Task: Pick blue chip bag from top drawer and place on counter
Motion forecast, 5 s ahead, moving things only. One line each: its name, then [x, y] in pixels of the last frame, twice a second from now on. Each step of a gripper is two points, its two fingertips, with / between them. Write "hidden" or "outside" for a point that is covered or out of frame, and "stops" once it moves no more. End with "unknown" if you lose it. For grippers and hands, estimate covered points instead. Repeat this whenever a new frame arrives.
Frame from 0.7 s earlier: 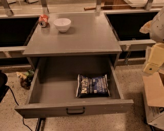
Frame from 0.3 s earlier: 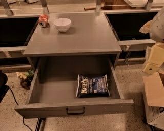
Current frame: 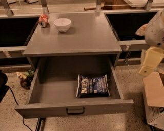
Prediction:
robot gripper: [141, 76]/[136, 33] [133, 78]/[131, 37] [122, 84]/[119, 45] [110, 91]/[106, 55] [101, 94]/[98, 61] [100, 94]/[97, 63] [99, 94]/[96, 65] [99, 94]/[96, 66] [99, 94]/[96, 67] [98, 93]/[94, 70] [97, 90]/[94, 74]

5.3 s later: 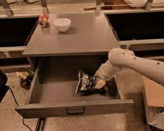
blue chip bag: [91, 83] [94, 79] [97, 74] [96, 61] [98, 41] [98, 38] [98, 35] [97, 27] [94, 23] [92, 19] [90, 17]
robot gripper: [96, 88]/[95, 76] [99, 83]/[97, 72] [101, 79]/[100, 69] [102, 67]/[101, 55] [104, 47]/[104, 34] [104, 43]/[104, 31] [104, 40]/[104, 28] [101, 33]/[103, 21] [99, 28]/[100, 16] [96, 24]/[97, 13] [94, 22]/[96, 12]

